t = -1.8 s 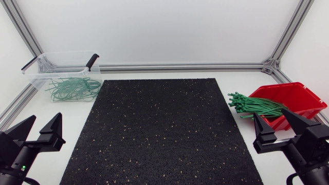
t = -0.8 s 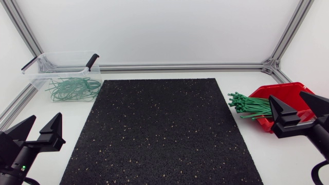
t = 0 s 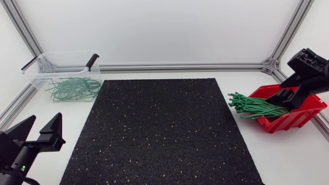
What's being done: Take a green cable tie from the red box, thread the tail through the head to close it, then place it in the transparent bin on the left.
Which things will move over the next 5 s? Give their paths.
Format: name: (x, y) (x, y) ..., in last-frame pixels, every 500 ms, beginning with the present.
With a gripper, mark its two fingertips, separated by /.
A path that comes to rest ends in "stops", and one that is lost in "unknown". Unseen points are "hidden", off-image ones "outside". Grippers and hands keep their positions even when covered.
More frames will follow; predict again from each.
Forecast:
green cable tie: (271, 115) (271, 115) (271, 116) (271, 116) (271, 116) (272, 116) (272, 115) (272, 115) (275, 109) (274, 109) (269, 117)
robot's right gripper: (264, 102)/(279, 86) (264, 128)/(265, 107) (259, 140)/(256, 119) (263, 139)/(260, 118) (263, 129)/(262, 121) (264, 126)/(264, 121) (267, 119)/(267, 117) (267, 118)/(267, 117) (265, 128)/(265, 118) (265, 127)/(264, 117) (263, 124)/(262, 115)

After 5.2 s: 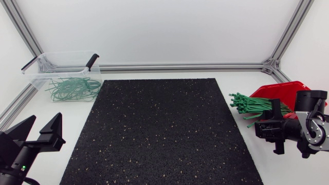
green cable tie: (269, 118) (269, 118) (267, 117) (277, 116) (283, 107) (264, 115) (240, 124) (215, 133) (199, 136) (191, 135) (192, 135)
robot's left gripper: (36, 116)/(64, 114) (36, 116)/(64, 114) (36, 116)/(64, 114) (36, 116)/(64, 114) (36, 116)/(64, 114) (37, 115)/(65, 113) (48, 112)/(73, 112) (81, 95)/(97, 94) (127, 88)/(136, 86) (155, 82)/(164, 76) (173, 89)/(184, 81)
robot's right gripper: (259, 128)/(258, 119) (256, 124)/(256, 119) (256, 122)/(256, 121) (262, 109)/(262, 109) (261, 83)/(261, 83) (230, 108)/(230, 108) (203, 119)/(203, 119) (190, 112)/(190, 112) (179, 108)/(179, 108) (172, 109)/(172, 109) (173, 104)/(173, 104)

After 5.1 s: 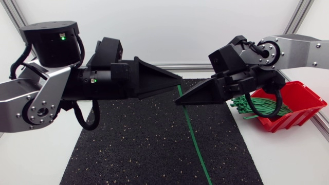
green cable tie: (193, 135) (192, 134) (192, 133) (189, 131) (186, 128) (182, 122) (180, 118) (179, 121) (177, 127) stops
robot's left gripper: (174, 89)/(184, 82) (177, 87)/(182, 84) (180, 88)/(183, 86) (180, 83)/(182, 81) (170, 76)/(172, 74) (168, 79)/(170, 77) (166, 79)/(168, 78) (165, 81)/(168, 80) (170, 84)/(173, 83) stops
robot's right gripper: (174, 104)/(174, 104) (173, 103)/(173, 103) (173, 103)/(173, 103) (173, 97)/(173, 97) (169, 90)/(169, 90) (169, 96)/(169, 96) (163, 90)/(163, 90) (166, 88)/(166, 88) (163, 94)/(163, 94) stops

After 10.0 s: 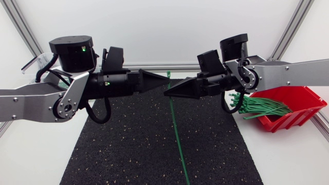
green cable tie: (175, 129) (169, 132) (155, 117) (143, 106) (138, 108) (136, 112) (137, 122) (140, 125) stops
robot's left gripper: (171, 82)/(171, 82) (165, 82)/(166, 82) (141, 56)/(141, 56) (136, 51)/(136, 51) (128, 54)/(128, 54) (127, 58)/(127, 58) (134, 68)/(134, 68) (140, 77)/(140, 76) stops
robot's right gripper: (162, 94)/(162, 94) (170, 87)/(169, 86) (180, 80)/(180, 77) (172, 100)/(183, 78) (188, 106)/(200, 85) (185, 102)/(189, 75) (170, 110)/(167, 86) (149, 144)/(139, 133) (146, 162)/(138, 157) (145, 167)/(141, 164) (142, 163)/(139, 161)

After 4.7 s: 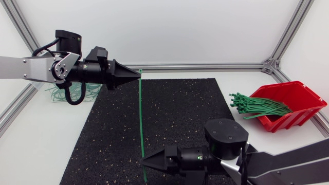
green cable tie: (141, 125) (141, 126) (142, 127) (143, 128) (143, 129) (143, 129) (143, 130) (143, 130) (145, 130) (146, 130) (147, 126)

